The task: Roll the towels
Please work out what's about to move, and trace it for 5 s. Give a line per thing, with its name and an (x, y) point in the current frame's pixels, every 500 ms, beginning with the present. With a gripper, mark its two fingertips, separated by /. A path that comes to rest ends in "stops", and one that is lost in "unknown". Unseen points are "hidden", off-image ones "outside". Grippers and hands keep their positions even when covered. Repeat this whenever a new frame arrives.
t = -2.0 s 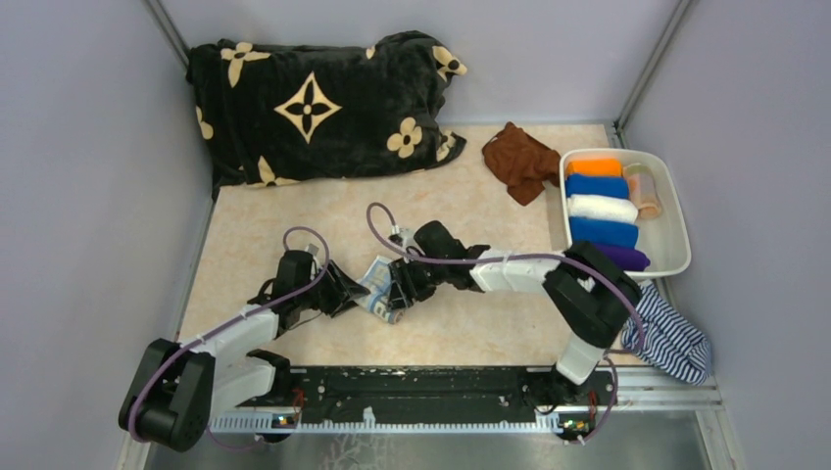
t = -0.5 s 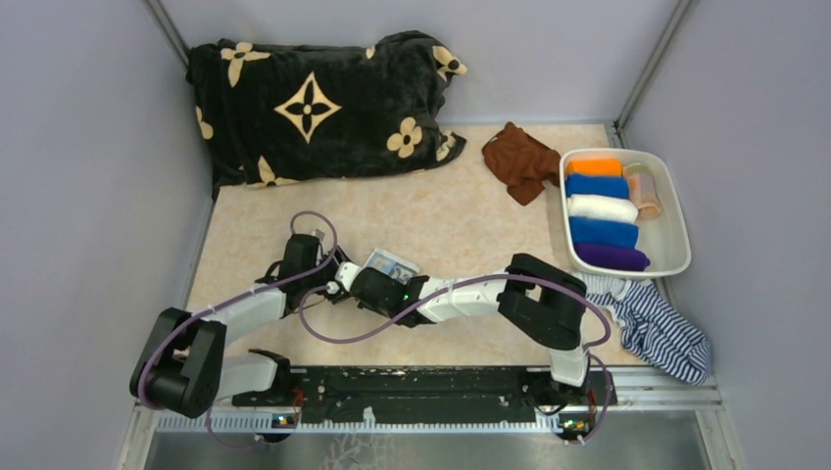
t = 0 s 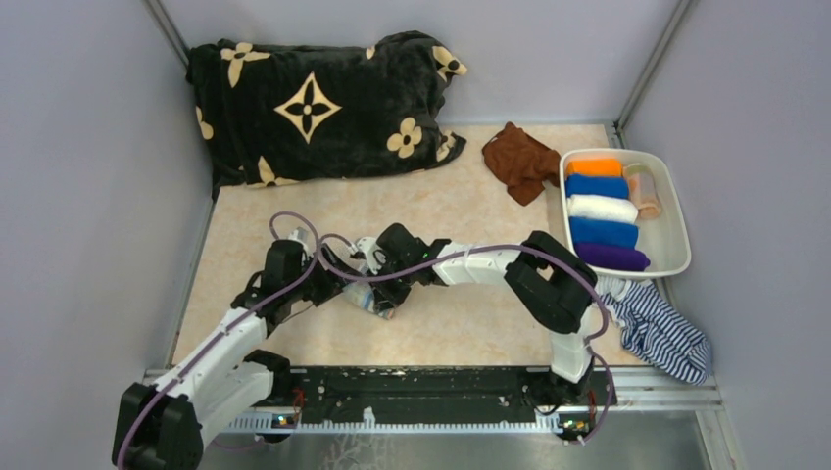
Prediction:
light blue patterned towel: (374, 290) (374, 301) (374, 301) hidden (372, 295) (370, 294) (367, 299) (366, 307) (370, 308) (372, 306) hidden
robot's left gripper: (342, 288)/(360, 275) (343, 311)/(360, 295) (350, 309)/(361, 297) (354, 302)/(365, 291) (355, 300)/(367, 289) (353, 290)/(370, 277) (334, 287)/(353, 272) (343, 305)/(360, 289) (354, 299)/(364, 289) (359, 297)/(369, 288) (360, 296)/(370, 287)
robot's right gripper: (378, 309)/(379, 307) (374, 320)/(375, 319) (374, 318)/(378, 316) (367, 317)/(377, 299) (380, 318)/(388, 298) (383, 304)/(386, 298) (368, 310)/(372, 305) (373, 317)/(376, 316) (379, 315)/(388, 310) (369, 308)/(385, 288) (373, 316)/(386, 295)

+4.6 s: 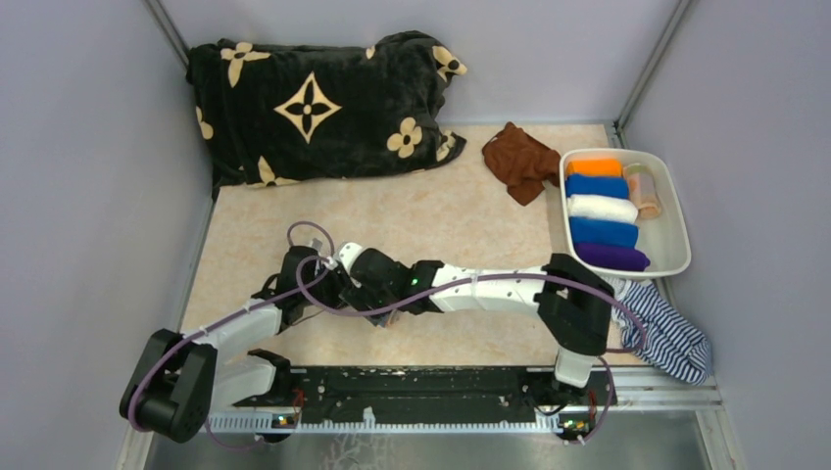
light blue patterned towel: (371, 306) hidden hidden (480, 229) (565, 211) (648, 195) hidden hidden hidden hidden hidden
robot's left gripper: (359, 297)/(369, 288) (361, 295)/(371, 286) (364, 289)/(377, 277) (324, 207)/(341, 191) (305, 198)/(331, 190) (320, 211)/(346, 206) (326, 214)/(353, 211) stops
robot's right gripper: (365, 310)/(380, 288) (374, 316)/(386, 297) (383, 303)/(386, 298) (438, 268)/(443, 262) (566, 221)/(574, 217) (666, 215)/(675, 212) (664, 244)/(672, 241) (649, 252)/(657, 249) (650, 255)/(657, 253) (645, 255)/(663, 251) (644, 252)/(675, 247)

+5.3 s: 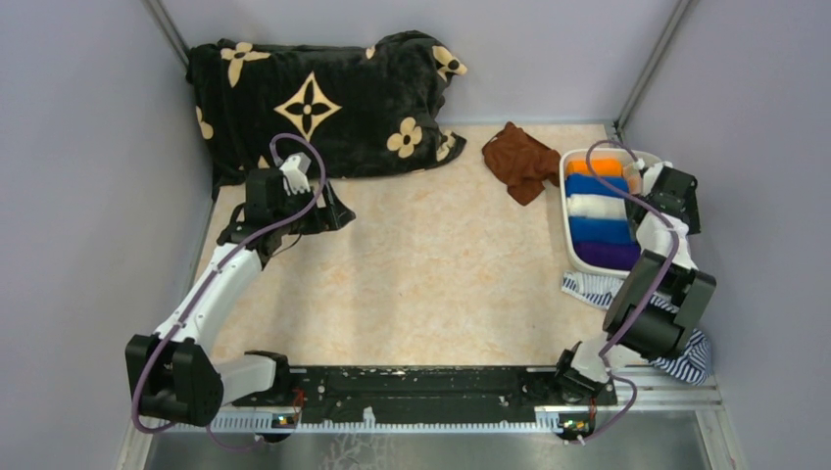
brown towel: (522, 162) (522, 162) (519, 163) (512, 165) (437, 230) (398, 257) (399, 258) (399, 258) (397, 252) (375, 208) (362, 196)
robot's left gripper: (327, 218)/(352, 214) (327, 217)/(352, 214) (324, 216)/(349, 213) (326, 216)/(350, 213) (338, 234)/(358, 230) (367, 295)/(388, 292) (385, 300)/(406, 299) (397, 294)/(407, 293) (384, 288)/(384, 288) (336, 161)/(336, 161) (326, 105)/(326, 105)
robot's right gripper: (649, 233)/(689, 229) (565, 171)/(603, 172) (516, 175)/(542, 175) (506, 176)/(515, 176) (431, 243)/(433, 242) (413, 259)/(433, 253) (430, 261)/(447, 262) (429, 264)/(443, 267) (438, 255)/(438, 255) (467, 147)/(468, 147) (498, 118)/(506, 117)

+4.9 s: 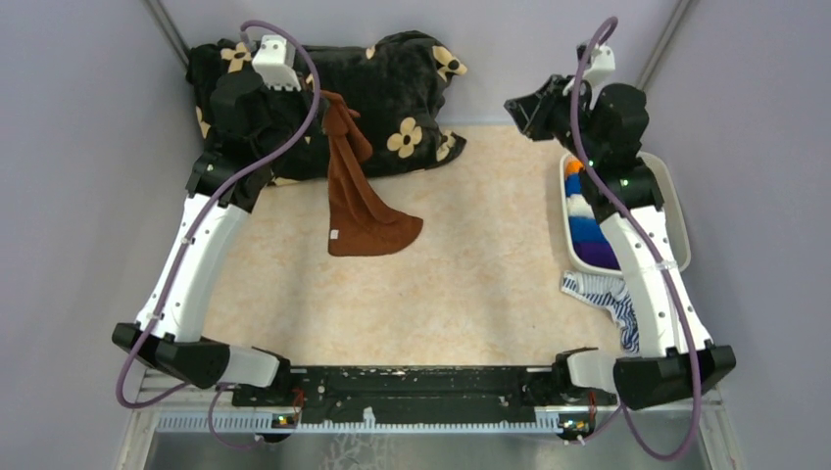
brown towel: (362, 193) (361, 206) (356, 213) (362, 208) (395, 173) (387, 208) (423, 251) (423, 251) (423, 251) (417, 243) (410, 234)
robot's left gripper: (324, 100)/(324, 100) (310, 141)/(310, 141) (303, 148)/(303, 148) (287, 146)/(287, 146) (261, 120)/(261, 120) (285, 209)/(292, 204) (315, 259)/(334, 251) (349, 301)/(363, 300) (356, 307)/(366, 309) (357, 277)/(357, 277) (306, 165)/(317, 164)
robot's right gripper: (505, 102)/(510, 102) (442, 221)/(458, 216) (413, 225)/(429, 219) (420, 221)/(420, 220) (498, 128)/(499, 128) (514, 204)/(518, 203) (492, 242)/(509, 239) (472, 251)/(492, 246) (466, 250)/(486, 245) (464, 255)/(484, 250) (459, 268)/(478, 261)

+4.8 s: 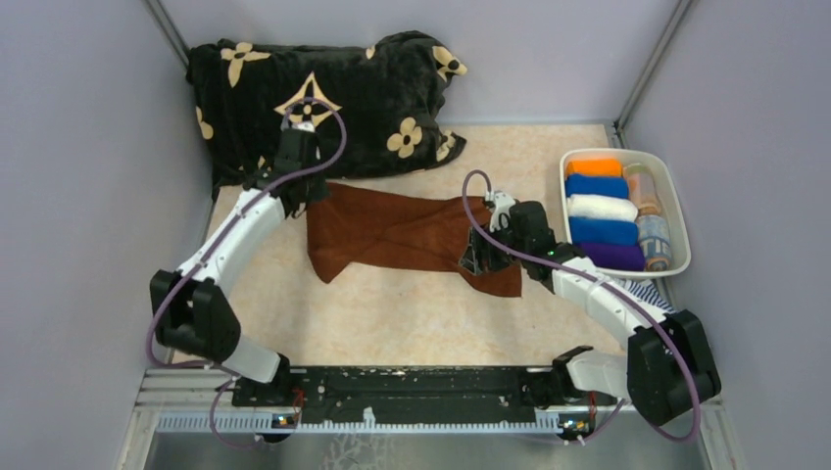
brown towel: (409, 235) (411, 233) (412, 231) (408, 235) (399, 240) (395, 242) (393, 245) (395, 258) stops
robot's left gripper: (319, 191)/(319, 191) (303, 191)/(322, 188) (319, 234)/(324, 233) (299, 259)/(302, 258) (268, 275)/(277, 270) (306, 260)/(320, 253) (289, 279)/(303, 267) (272, 265)/(289, 251) (276, 218)/(293, 214) (289, 205)/(301, 207) (303, 202)/(305, 202)
robot's right gripper: (460, 262)/(479, 255) (454, 263)/(473, 255) (451, 267)/(471, 259) (456, 268)/(476, 261) (457, 270)/(478, 263) (467, 280)/(493, 275) (472, 291)/(503, 290) (476, 302)/(510, 303) (464, 259)/(498, 250) (460, 266)/(491, 252) (460, 263)/(490, 247)

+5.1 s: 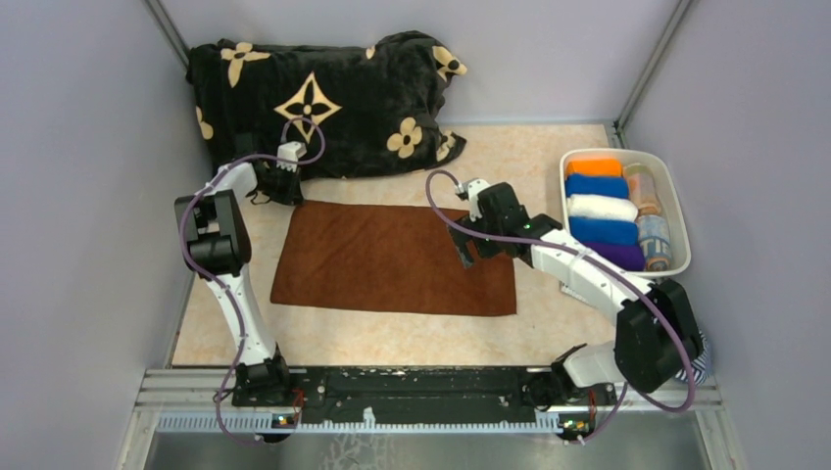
brown towel: (395, 258) (395, 258) (395, 258) (395, 258) (395, 258) (404, 237) (410, 231) (410, 241) (409, 250) (409, 247) (409, 238)
robot's left gripper: (304, 202)/(304, 202) (302, 198)/(302, 198) (301, 198)/(301, 198) (301, 198)/(301, 198) (302, 198)/(302, 198) (302, 176)/(302, 176) (300, 176)/(300, 176) (299, 197)/(299, 197) (290, 208)/(290, 208) (291, 230)/(291, 230) (288, 182)/(288, 182)
robot's right gripper: (461, 254)/(492, 238) (492, 215)/(514, 205) (501, 215)/(512, 209) (501, 216)/(507, 212) (505, 214)/(506, 214) (521, 182)/(521, 182) (527, 187)/(527, 187) (521, 210)/(522, 210) (532, 242)/(532, 242) (531, 250)/(531, 250) (531, 198)/(532, 198)

